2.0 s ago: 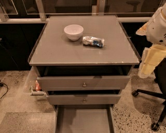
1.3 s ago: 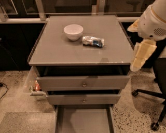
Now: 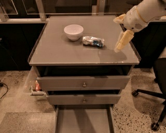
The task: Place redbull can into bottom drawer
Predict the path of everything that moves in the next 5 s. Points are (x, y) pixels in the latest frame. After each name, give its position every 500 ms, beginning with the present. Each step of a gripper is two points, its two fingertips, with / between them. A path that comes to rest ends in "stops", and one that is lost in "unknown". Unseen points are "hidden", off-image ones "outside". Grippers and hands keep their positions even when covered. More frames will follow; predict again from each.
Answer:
crumpled silver and blue Red Bull can: (93, 42) (93, 42) (93, 42) (93, 42) (93, 42) (93, 42) (93, 42) (93, 42) (92, 42) (92, 42) (95, 46)
white robot gripper with yellow fingers: (117, 50)/(114, 21) (114, 50)/(113, 21) (107, 48)/(108, 19) (101, 45)/(102, 19) (98, 48)/(98, 26) (96, 50)/(96, 33) (94, 48)/(94, 37) (93, 45)/(93, 38) (93, 45)/(93, 38) (93, 46)/(92, 38) (97, 50)/(95, 41)

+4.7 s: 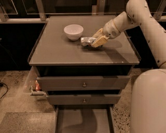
crumpled silver and blue Red Bull can: (92, 42) (97, 48) (102, 55) (110, 67) (113, 81) (114, 92) (110, 98) (105, 107) (102, 118) (99, 122) (97, 121)
white robot gripper with yellow fingers: (93, 46)/(92, 38) (99, 53)/(97, 43) (104, 59)/(102, 49) (111, 72)/(109, 61) (114, 87)/(113, 75) (113, 98)/(114, 87) (110, 103)/(110, 93) (106, 112)/(106, 102) (102, 123)/(102, 113) (99, 128)/(100, 118) (98, 126)/(99, 116)

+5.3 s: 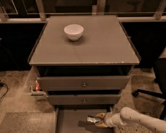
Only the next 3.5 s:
white robot gripper with yellow fingers: (95, 124)/(96, 116) (94, 123)/(95, 115) (94, 122)/(95, 115) (93, 122)/(95, 114) (93, 123)/(94, 116) (93, 123)/(94, 116) (93, 123)/(94, 116) (92, 125)/(93, 118)

